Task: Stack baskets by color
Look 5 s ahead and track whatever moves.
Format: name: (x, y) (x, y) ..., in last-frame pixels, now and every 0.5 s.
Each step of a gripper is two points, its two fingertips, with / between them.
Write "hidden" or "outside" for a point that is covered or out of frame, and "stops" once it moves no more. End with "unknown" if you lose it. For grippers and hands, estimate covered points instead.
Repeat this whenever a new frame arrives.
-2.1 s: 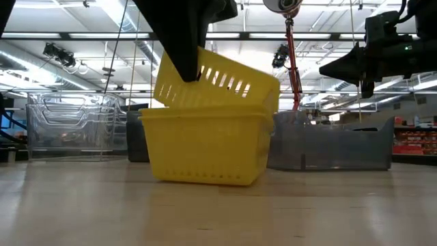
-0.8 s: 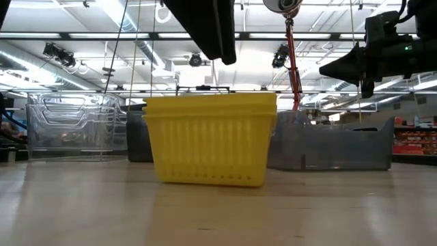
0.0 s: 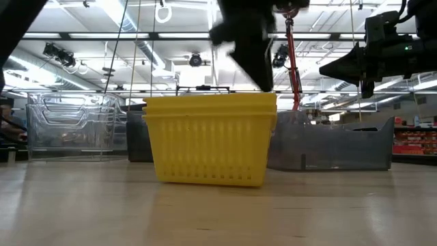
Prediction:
yellow plastic basket: (210, 133) (210, 133) (210, 133) (210, 133) (197, 131) (184, 129) (178, 128) stops
nested yellow plastic baskets: (210, 146) (210, 146) (210, 146) (210, 146) (197, 145) (184, 144) (179, 143) stops
gray translucent bin: (326, 142) (326, 142) (326, 142) (298, 135) (270, 102) (242, 69) (213, 54) (182, 74) (163, 106) hidden hidden
left gripper: (268, 92)/(264, 89) (263, 121)/(254, 120) (266, 137)/(255, 135) (259, 134)/(255, 133) (238, 99)/(237, 98) (216, 65)/(218, 64) (195, 50)/(198, 48) (170, 69)/(173, 67) (148, 105)/(153, 103) (158, 102)/(164, 100) (191, 93)/(193, 91)

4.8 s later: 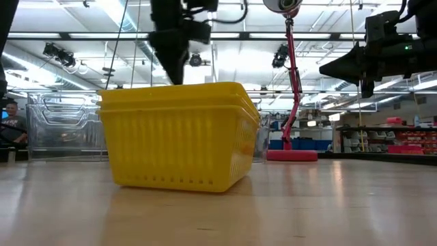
clear plastic bin: (236, 137) (236, 137) (236, 137) (236, 137) (235, 137) (231, 127) (221, 83) (176, 78) (131, 73) (86, 68) (79, 90)
left gripper: (178, 87)/(181, 85) (212, 103)/(212, 101) (245, 114)/(240, 112) (243, 125)/(238, 124) (234, 133)/(231, 132) (228, 124)/(226, 123) (231, 84)/(228, 83) (182, 79)/(181, 77) (134, 73)/(135, 72) (85, 68)/(88, 66) (76, 90)/(80, 88)

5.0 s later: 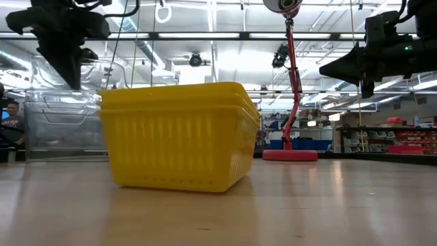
yellow plastic basket: (178, 128) (178, 128) (178, 128) (178, 128) (178, 128) (178, 128) (196, 134) (213, 140) (216, 141) stops
nested yellow plastic baskets: (179, 143) (179, 143) (179, 143) (179, 143) (179, 143) (179, 143) (197, 145) (213, 147) stops
clear plastic bin: (79, 90) (74, 105) (74, 107) stops
left gripper: (76, 90)/(80, 88) (79, 90)/(72, 87) (108, 80)/(107, 76) (137, 70)/(141, 66) (176, 79)/(181, 75) (192, 106)/(192, 101) (205, 129)/(203, 126) (213, 138)/(211, 136) (226, 122)/(226, 119) (223, 125)/(226, 122) (218, 134)/(222, 132)

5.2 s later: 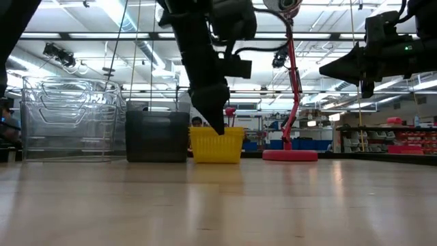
left gripper: (221, 135)/(223, 133) (223, 102)/(225, 99) (201, 70)/(204, 66) (163, 40)/(166, 36) (140, 25)/(142, 20) outside outside outside outside outside outside
right gripper: (320, 72)/(320, 68) (320, 72)/(320, 68) (324, 54)/(324, 50) (334, 24)/(335, 18) (340, 16)/(341, 11) stops

